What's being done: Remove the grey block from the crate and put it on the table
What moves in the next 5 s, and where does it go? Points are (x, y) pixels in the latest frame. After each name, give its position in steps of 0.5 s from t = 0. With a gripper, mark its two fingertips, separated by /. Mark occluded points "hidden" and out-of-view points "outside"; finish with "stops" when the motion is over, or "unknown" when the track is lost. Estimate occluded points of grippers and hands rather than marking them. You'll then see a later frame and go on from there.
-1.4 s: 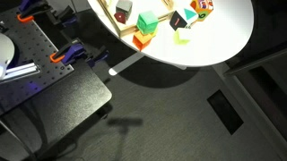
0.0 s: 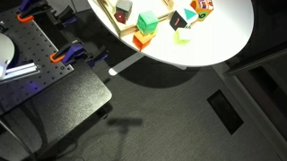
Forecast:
grey block: (124, 9) (124, 9) (124, 9) (124, 9) (124, 9) (124, 9) (124, 9) (124, 9) (125, 9) (127, 8) (130, 7)

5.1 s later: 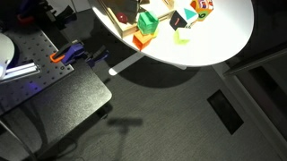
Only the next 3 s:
grey block: (130, 7) (144, 4) (157, 0) (164, 6) (168, 31) stops
black robot gripper: (136, 10)/(127, 2) outside outside (168, 10)/(162, 2) (178, 30)/(169, 25) outside outside

